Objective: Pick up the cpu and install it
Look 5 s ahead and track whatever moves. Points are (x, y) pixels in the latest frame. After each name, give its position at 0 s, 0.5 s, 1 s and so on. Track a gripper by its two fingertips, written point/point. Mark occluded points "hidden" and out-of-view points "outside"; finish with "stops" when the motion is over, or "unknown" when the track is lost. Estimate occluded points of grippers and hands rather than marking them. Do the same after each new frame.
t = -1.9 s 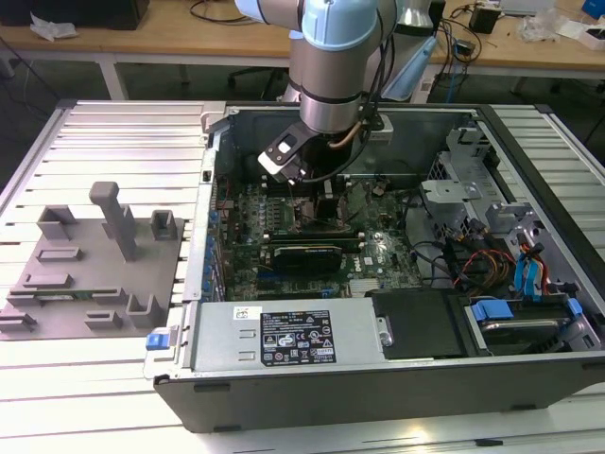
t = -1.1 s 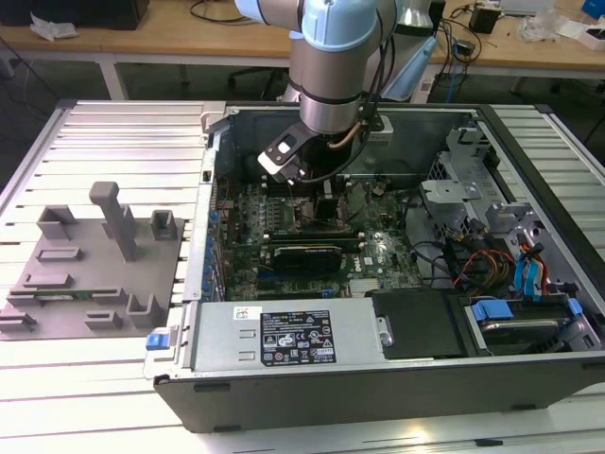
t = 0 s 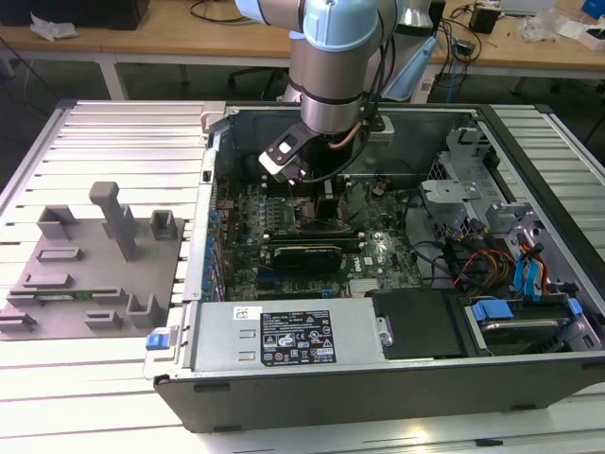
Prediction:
gripper: (320, 225)/(317, 205) (320, 225)/(317, 205) (321, 226)/(317, 203) (321, 226)/(317, 203) (321, 225)/(317, 203) (321, 225)/(317, 203) (321, 223)/(317, 201) (321, 222)/(317, 199) (321, 220)/(318, 201) (319, 211)/(319, 211) (319, 211)/(319, 211)

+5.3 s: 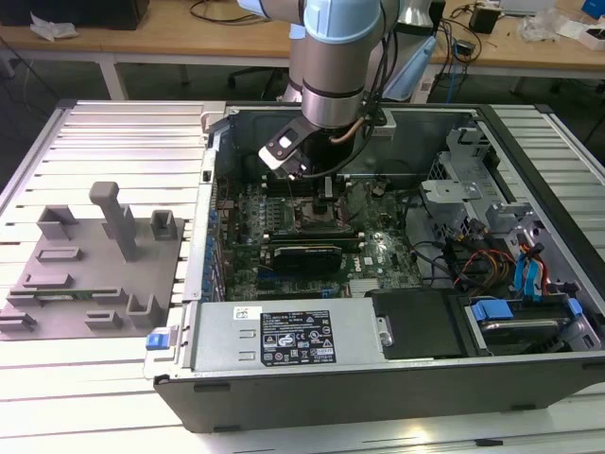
gripper: (319, 211)/(319, 211) (319, 212)/(319, 211) (319, 212)/(319, 211) (319, 212)/(319, 212) (319, 211)/(319, 211) (319, 209)/(319, 209) (320, 203)/(320, 203) (322, 191)/(322, 190) (323, 183)/(323, 183) stops

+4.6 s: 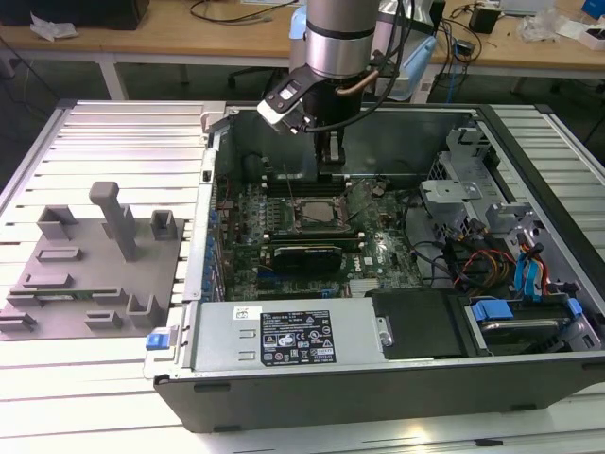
gripper: (323, 183)/(323, 182) (323, 182)/(323, 182) (323, 182)/(323, 182) (323, 180)/(323, 180) (323, 179)/(323, 179) (323, 179)/(323, 179) (325, 179)/(325, 179) (331, 179)/(331, 179) (338, 179)/(338, 179) (344, 179)/(344, 179) (351, 179)/(351, 179)

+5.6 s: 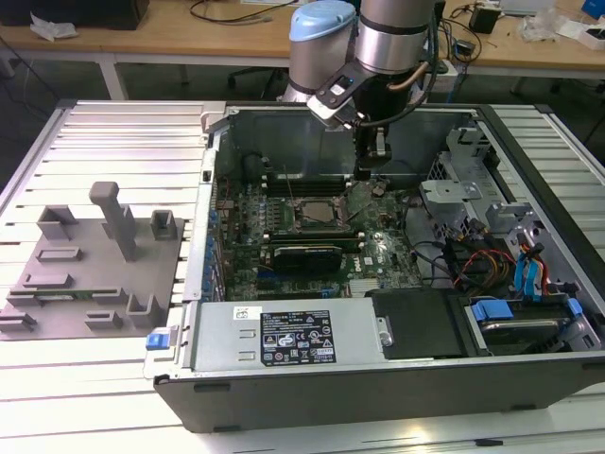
gripper: (361, 179)/(361, 178) (370, 179)/(370, 178) (378, 178)/(377, 178) (381, 178)/(381, 178) (381, 179)/(381, 178) (380, 184)/(380, 183) (380, 189)/(380, 189) (377, 195)/(377, 195) (377, 195)/(376, 195) (371, 195)/(371, 195) (365, 195)/(365, 195)

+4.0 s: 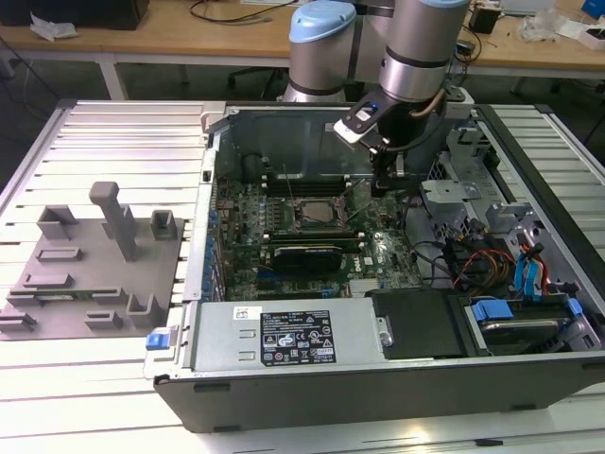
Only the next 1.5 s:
gripper: (377, 195)/(376, 195) (371, 195)/(371, 195) (365, 195)/(365, 195) (360, 195)/(360, 195)

